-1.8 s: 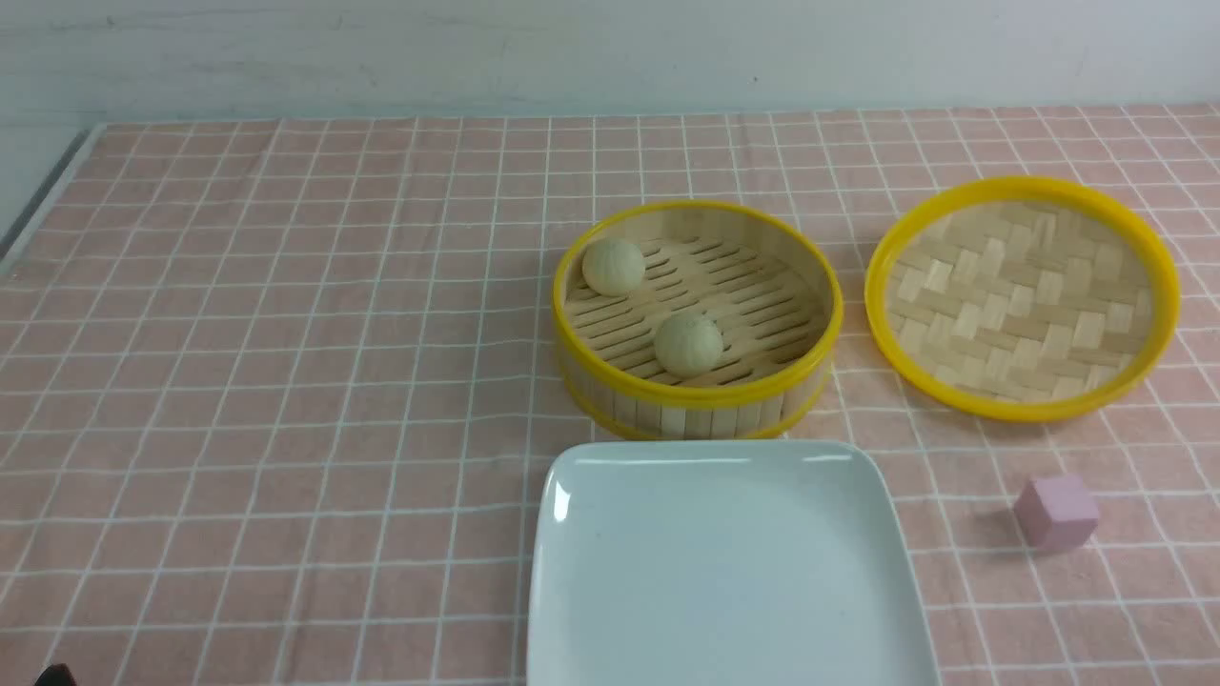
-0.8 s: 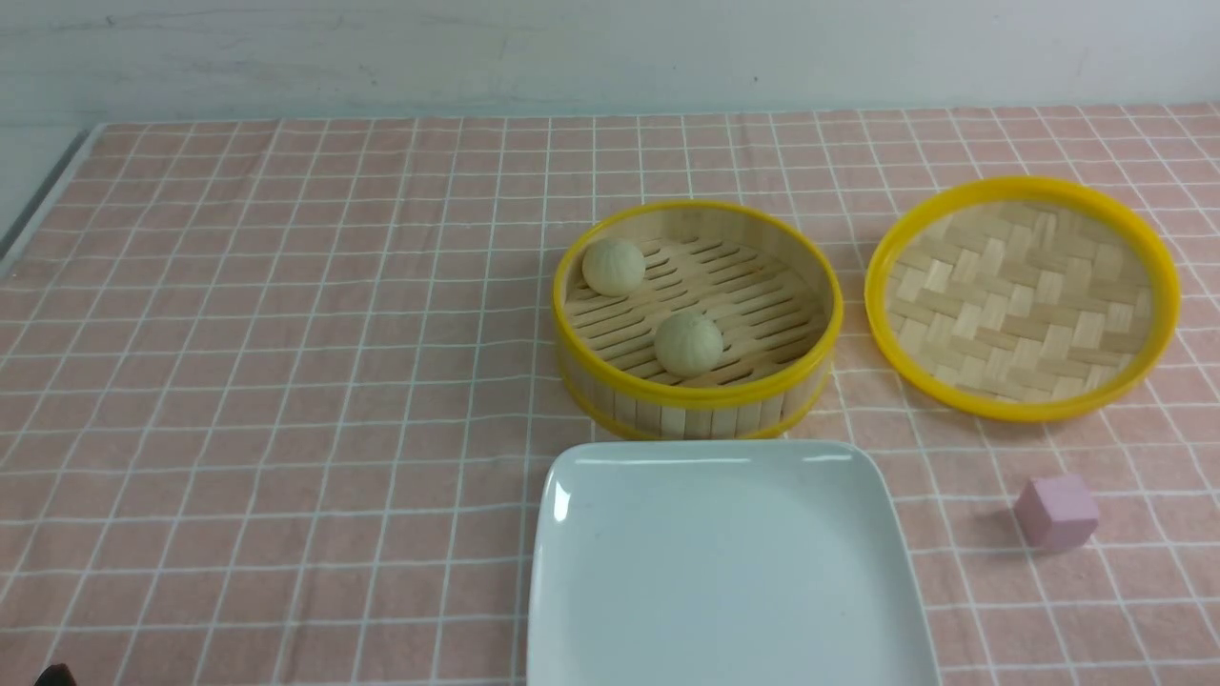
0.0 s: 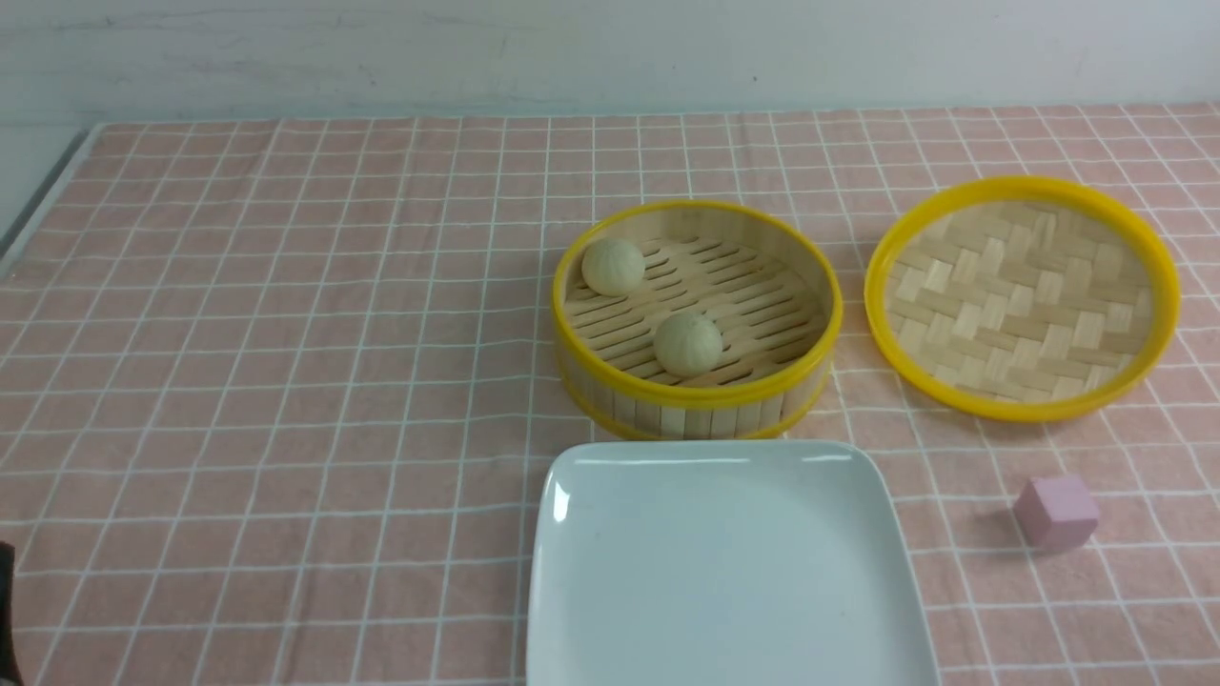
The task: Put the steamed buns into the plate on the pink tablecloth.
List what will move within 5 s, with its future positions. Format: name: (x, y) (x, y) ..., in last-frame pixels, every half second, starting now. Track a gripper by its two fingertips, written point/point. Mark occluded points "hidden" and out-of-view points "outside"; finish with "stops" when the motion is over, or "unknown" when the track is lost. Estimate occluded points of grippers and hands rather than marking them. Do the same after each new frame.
pale steamed bun: (688, 343) (688, 343) (688, 343) (688, 343) (688, 343) (688, 343) (688, 343) hidden hidden hidden (650, 280)
robot's left gripper: outside outside (228, 209)/(320, 216) (418, 118)/(525, 131) (477, 162)/(573, 182) (542, 236)/(621, 266) (625, 262)/(693, 298) (639, 303)/(703, 334) (645, 307)/(705, 334) (676, 309)/(680, 311) (663, 151)/(666, 153)

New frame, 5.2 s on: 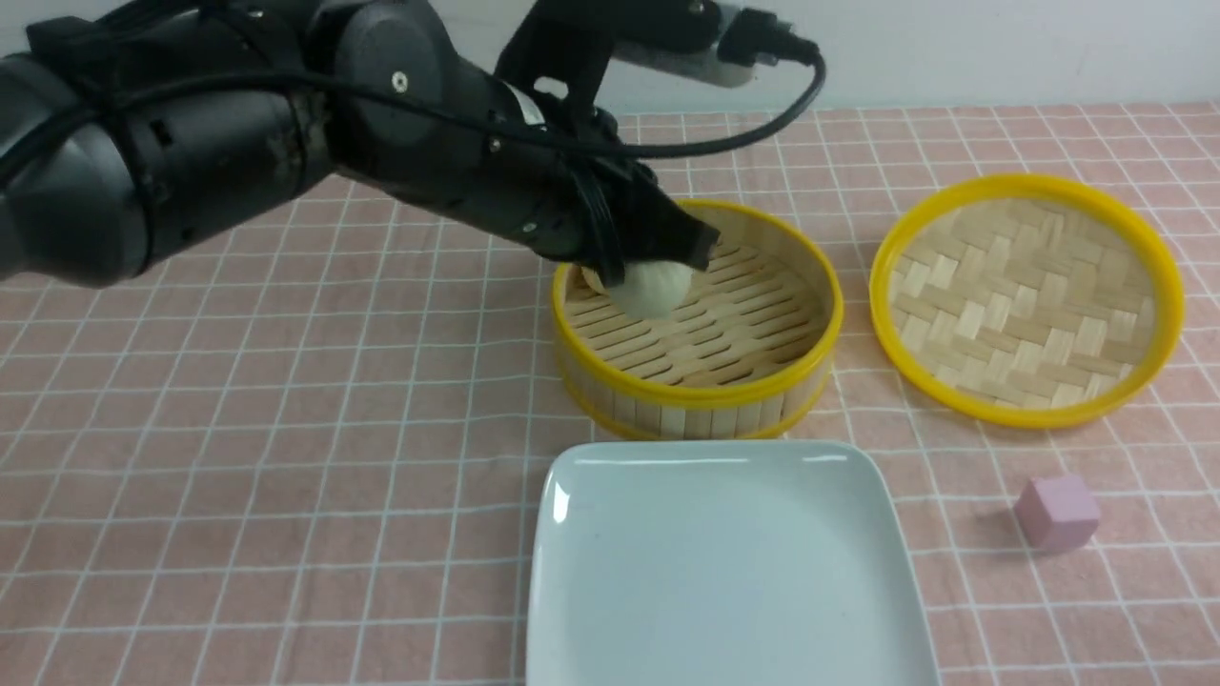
pale steamed bun: (650, 280) (696, 419) (731, 530) (724, 530) (720, 531) stops
robot's left gripper: (653, 220)/(657, 221) (783, 433)/(786, 435) (741, 492)/(744, 494) (732, 497)/(739, 501) (718, 438)/(765, 475) (616, 235)/(688, 268) (516, 175)/(596, 208) (401, 37)/(478, 58) (524, 152)/(581, 164) (572, 236)/(619, 248) (577, 223)/(622, 242)

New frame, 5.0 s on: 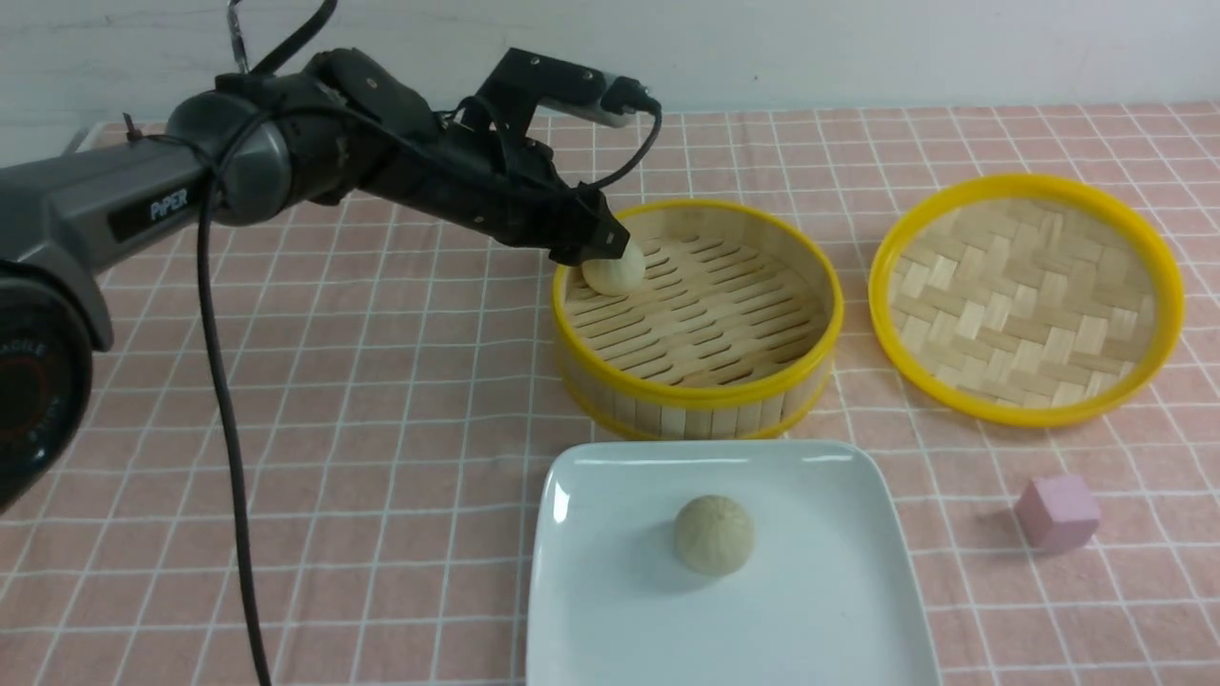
pale steamed bun: (614, 265) (614, 265) (614, 265) (619, 268) (590, 218) (517, 91) (534, 267) (625, 541) (616, 547) (613, 555) (610, 564)
robot's left gripper: (577, 223)/(622, 242) (593, 246)/(634, 269) (589, 239)/(627, 262) (598, 259)/(621, 273) (610, 232)/(612, 233) (501, 71)/(503, 72) (514, 237)/(516, 237) (607, 517)/(608, 519) (603, 530)/(606, 532) (607, 431)/(658, 468) (634, 112)/(700, 137)

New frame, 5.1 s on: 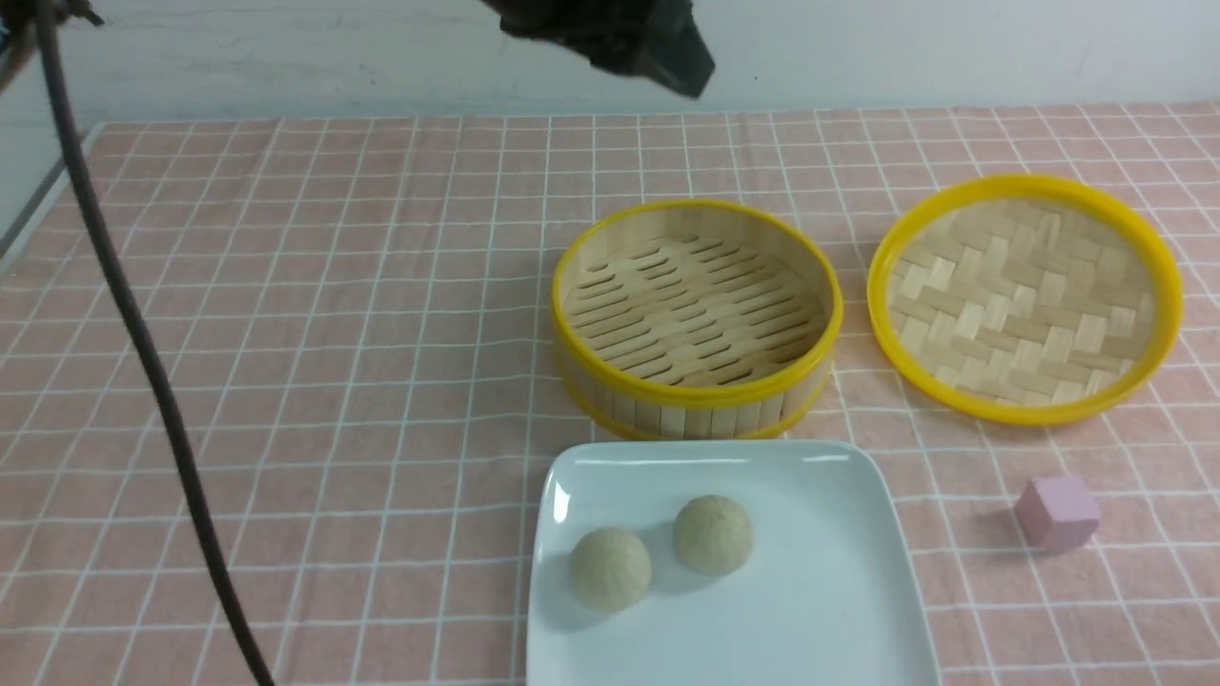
robot's left gripper: (633, 58)/(700, 82) outside outside outside (148, 112)/(251, 139) outside/(30, 516) outside/(54, 615) outside/(73, 676) outside/(72, 684) outside/(77, 684) outside/(91, 684)

